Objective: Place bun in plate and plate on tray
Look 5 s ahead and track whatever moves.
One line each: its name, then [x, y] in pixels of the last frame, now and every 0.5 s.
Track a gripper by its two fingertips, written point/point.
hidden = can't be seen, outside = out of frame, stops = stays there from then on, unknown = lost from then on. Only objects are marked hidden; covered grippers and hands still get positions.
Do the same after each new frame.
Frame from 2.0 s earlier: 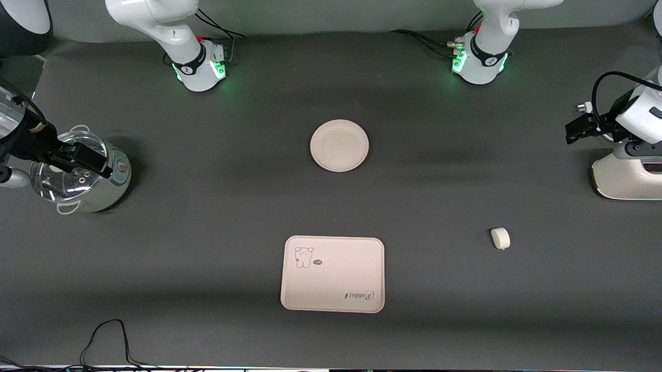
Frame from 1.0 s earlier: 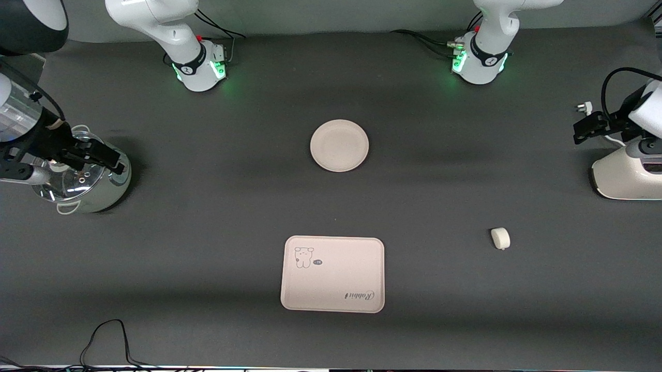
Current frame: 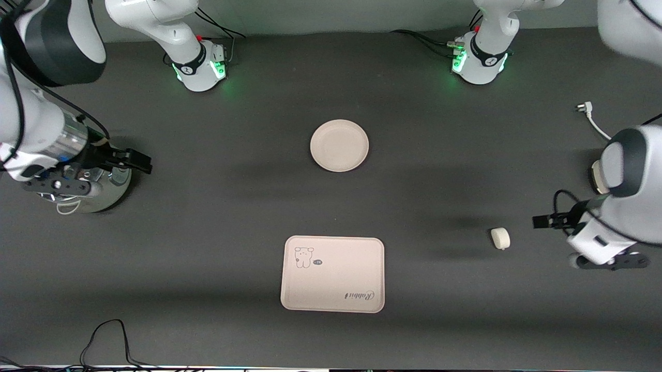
white bun: [501, 239] [501, 239] [501, 239] [501, 239] [501, 239] [503, 239] [523, 223] [538, 186] [460, 170] [374, 151] hidden
robot's left gripper: [537, 223]/[575, 221] [502, 239]/[533, 237] [494, 243]/[522, 239] [490, 240]/[517, 236] [491, 238]/[511, 235] [500, 238]/[505, 237] [519, 225]/[526, 223] [541, 180]/[550, 179] [458, 168]/[466, 166] [383, 154]/[390, 151] [362, 151]/[369, 148]
robot's right gripper: [115, 168]/[151, 170] [208, 153]/[243, 152] [237, 148]/[267, 146] [259, 141]/[288, 139] [277, 147]/[303, 144] [283, 149]/[309, 147] [285, 150]/[309, 149] [290, 158]/[314, 158] [298, 155]/[324, 154] stops

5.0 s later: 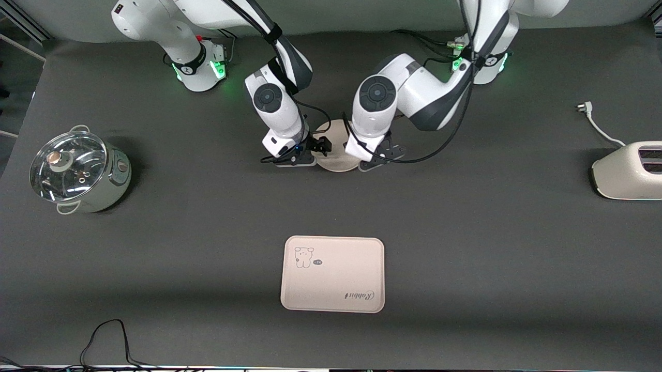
white bun: hidden hidden hidden [342, 151] [343, 152] [350, 164] [349, 187] [341, 232] [340, 260] [342, 268] [340, 268]
round beige plate: [339, 146] [339, 146] [339, 146] [339, 146] [340, 146] [343, 152] [341, 174] [333, 219] [331, 249] [332, 260] [331, 264]
robot's left gripper: [362, 150]/[368, 148] [344, 147]/[351, 144] [337, 150]/[356, 141] [360, 162]/[385, 148] [470, 180]/[502, 167] [559, 171]/[598, 165] [584, 162]/[627, 155] [569, 165]/[611, 160] [566, 166]/[607, 162] stops
robot's right gripper: [300, 155]/[325, 154] [299, 156]/[324, 155] [295, 160]/[319, 153] [298, 160]/[322, 156] [308, 160]/[322, 157] [315, 156]/[316, 155] [316, 157]/[317, 157] [314, 208]/[315, 208] [286, 266]/[287, 265] [301, 267]/[302, 267] [283, 274]/[302, 269]

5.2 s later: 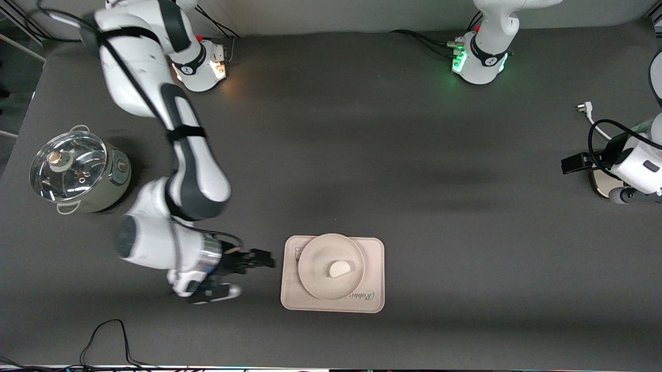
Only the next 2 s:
robot's left gripper: [566, 170]/[607, 166] [566, 172]/[607, 168] [569, 172]/[610, 168] [577, 156]/[620, 151] [576, 155]/[619, 150]
robot's right gripper: [248, 271]/[275, 265] [143, 213]/[174, 205] [96, 153]/[135, 148] [79, 129]/[116, 127] [85, 140]/[122, 138]

